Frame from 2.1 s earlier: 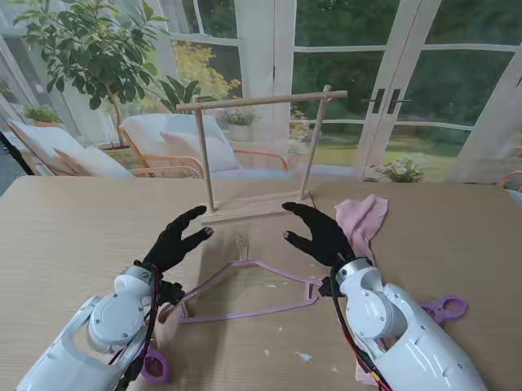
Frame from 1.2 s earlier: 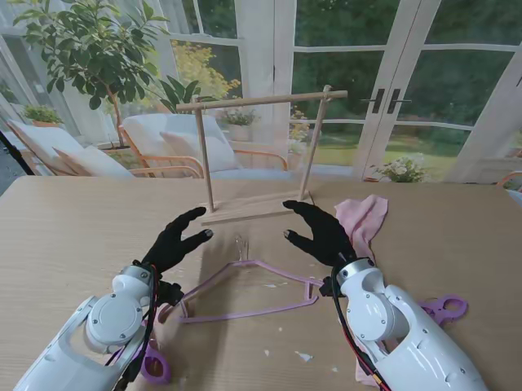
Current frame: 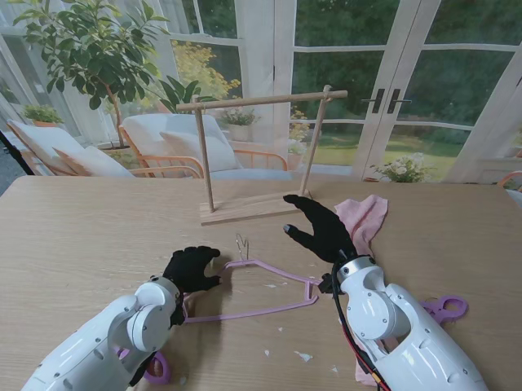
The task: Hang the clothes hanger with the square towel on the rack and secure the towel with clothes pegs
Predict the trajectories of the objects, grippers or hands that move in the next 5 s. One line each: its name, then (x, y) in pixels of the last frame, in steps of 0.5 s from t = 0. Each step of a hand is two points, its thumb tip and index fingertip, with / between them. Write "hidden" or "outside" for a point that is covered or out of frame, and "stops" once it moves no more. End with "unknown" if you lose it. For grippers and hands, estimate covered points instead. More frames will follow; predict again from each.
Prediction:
purple clothes hanger: (246, 289) (246, 289) (242, 290) (236, 285) (228, 261) (220, 236) (221, 227) (228, 225) (239, 229) (248, 235) (249, 239)
left robot hand: (219, 280)/(219, 253) (223, 278)/(222, 260) (222, 271)/(221, 258) (219, 262)/(218, 250) (212, 248)/(209, 236) (207, 231)/(200, 218) (207, 219)/(198, 210) (207, 213)/(197, 208) (228, 217)/(216, 211) (236, 220)/(225, 212) (237, 223)/(230, 213)
right robot hand: (285, 227)/(284, 198) (286, 229)/(285, 199) (287, 229)/(285, 199) (287, 230)/(285, 200) (286, 230)/(285, 200) (285, 229)/(284, 200) (287, 229)/(285, 198) (289, 231)/(287, 195) (271, 229)/(273, 205) (264, 227)/(268, 215) (261, 224)/(268, 213)

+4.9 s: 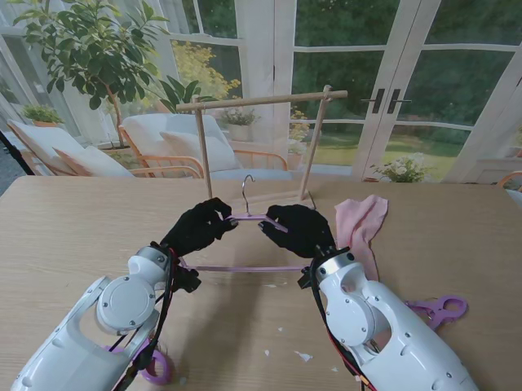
purple clothes hanger: (249, 239) (249, 239) (248, 237) (248, 235) (247, 232) (242, 225) (239, 222) stops
pink square towel: (373, 293) (373, 293) (373, 293) (373, 293) (373, 293) (373, 293) (373, 293) (373, 293) (373, 293) (374, 296) (359, 280)
left robot hand: (236, 222)/(228, 213) (241, 228)/(240, 214) (237, 225)/(237, 212) (234, 222)/(235, 209) (231, 219)/(232, 206) (220, 212)/(221, 199) (218, 209)/(218, 196) stops
right robot hand: (261, 224)/(268, 213) (259, 224)/(268, 213) (264, 224)/(272, 204) (269, 223)/(276, 194) (273, 223)/(281, 185) (326, 231)/(334, 204) (344, 241)/(363, 218) (343, 252)/(365, 231) (345, 259)/(360, 236) (350, 253)/(358, 234) (342, 230)/(351, 208)

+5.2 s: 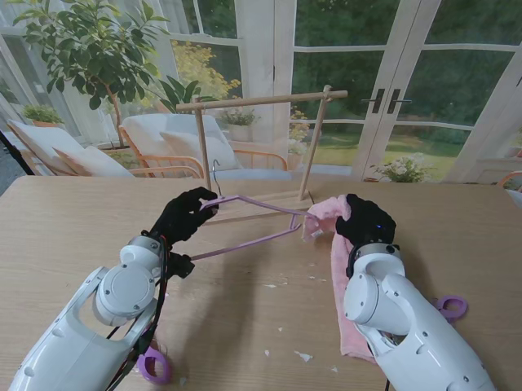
purple clothes hanger: (237, 222) (234, 222) (239, 225) (244, 224) (249, 219) (254, 216) (260, 215) (263, 213) (264, 211) (262, 208) (256, 200)
pink square towel: (353, 275) (344, 252) (326, 235) (307, 236) (292, 248) (282, 252) (282, 257) (282, 262) (283, 268) (282, 272) (278, 272)
left robot hand: (216, 209)/(216, 196) (214, 210)/(214, 197) (220, 213)/(221, 200) (226, 212)/(226, 200) (232, 209)/(233, 196) (237, 207)/(239, 194) (242, 205)/(244, 192) (247, 204)/(248, 191) (251, 203)/(251, 190) (251, 200)/(250, 187) (242, 191)/(242, 177)
right robot hand: (338, 222)/(348, 198) (340, 201)/(352, 176) (329, 187)/(342, 159) (310, 190)/(320, 159) (289, 202)/(296, 172) (276, 209)/(281, 179) (272, 215)/(275, 187) (266, 219)/(271, 193) (258, 219)/(268, 196) (258, 219)/(270, 197) (271, 220)/(278, 197)

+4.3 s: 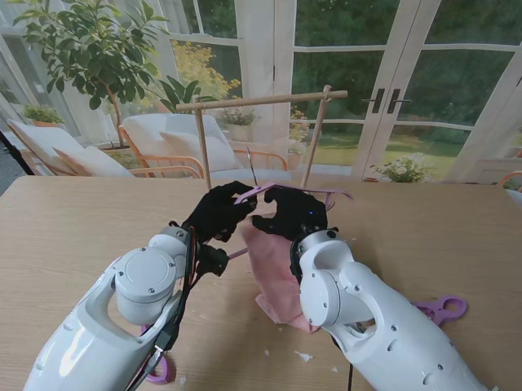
purple clothes hanger: (264, 210) (258, 203) (252, 195) (254, 188) (257, 181) (261, 174) (260, 174) (260, 179) (264, 171) stops
pink square towel: (283, 272) (280, 272) (276, 271) (275, 269) (274, 266) (273, 263) (271, 256) (267, 252) (260, 247) (256, 250) (253, 253)
left robot hand: (254, 203)/(253, 190) (245, 194)/(244, 180) (236, 185)/(236, 171) (237, 178)/(237, 164) (239, 171)/(239, 156) (242, 165)/(241, 149) (243, 165)/(242, 150) (244, 168)/(243, 153) (247, 160)/(246, 144) stops
right robot hand: (253, 219)/(267, 197) (267, 219)/(275, 197) (280, 220)/(284, 196) (281, 232)/(286, 207) (279, 247)/(286, 221) (277, 262)/(286, 234) (276, 254)/(285, 231) (265, 237)/(273, 213) (257, 244)/(267, 216) (266, 237)/(270, 217) (275, 228)/(274, 216)

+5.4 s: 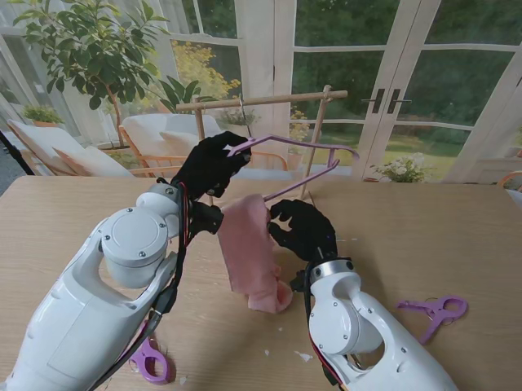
purple clothes hanger: (264, 170) (263, 170) (261, 179) (262, 188) (264, 190) (263, 184) (262, 181) (260, 178) (258, 176) (256, 175) (259, 181)
pink square towel: (253, 253) (253, 253) (256, 255) (268, 248) (267, 243) (269, 245) (281, 244) (281, 243) (280, 242) stops
left robot hand: (247, 156)/(247, 141) (246, 157)/(246, 141) (244, 166)/(244, 150) (244, 176)/(244, 160) (248, 179)/(247, 163) (247, 172)/(247, 158) (243, 170)/(242, 155) (241, 168)/(239, 153) (239, 165)/(237, 151) (238, 165)/(236, 150) (242, 170)/(241, 155)
right robot hand: (270, 226)/(272, 213) (272, 224)/(272, 213) (275, 211)/(276, 200) (285, 190)/(290, 181) (273, 183)/(278, 173) (282, 188)/(287, 178) (309, 177)/(315, 168) (309, 186)/(315, 174) (304, 201)/(309, 183) (300, 209)/(305, 190) (296, 198)/(300, 187)

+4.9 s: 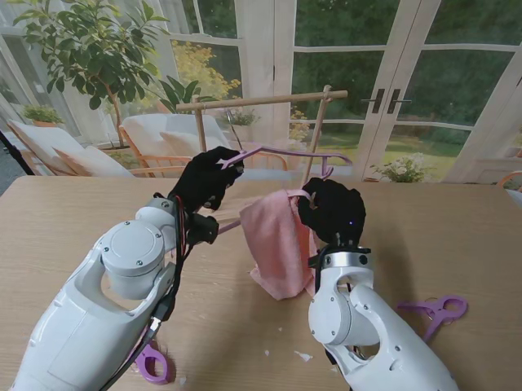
purple clothes hanger: (258, 180) (265, 187) (265, 184) (263, 181) (260, 179) (266, 185) (272, 194) (273, 198) (272, 198) (273, 195) (269, 190)
pink square towel: (279, 244) (270, 242) (280, 240) (286, 239) (284, 242) (286, 248) (288, 254) (287, 258) (285, 259) (287, 257) (286, 255)
left robot hand: (240, 169)/(239, 153) (249, 175)/(248, 160) (247, 173)/(246, 158) (243, 171)/(241, 156) (240, 170)/(239, 154) (249, 174)/(250, 158) (257, 179)/(258, 164) (256, 178)/(257, 164) (254, 174)/(255, 160) (256, 175)/(257, 160) (254, 173)/(256, 151)
right robot hand: (301, 200)/(304, 190) (276, 186)/(282, 178) (298, 176)/(305, 168) (309, 174)/(326, 162) (307, 178)/(329, 149) (292, 179)/(307, 142) (279, 180)/(286, 158) (271, 182)/(281, 167) (263, 180)/(281, 167) (266, 168)/(280, 164) (265, 163)/(279, 160)

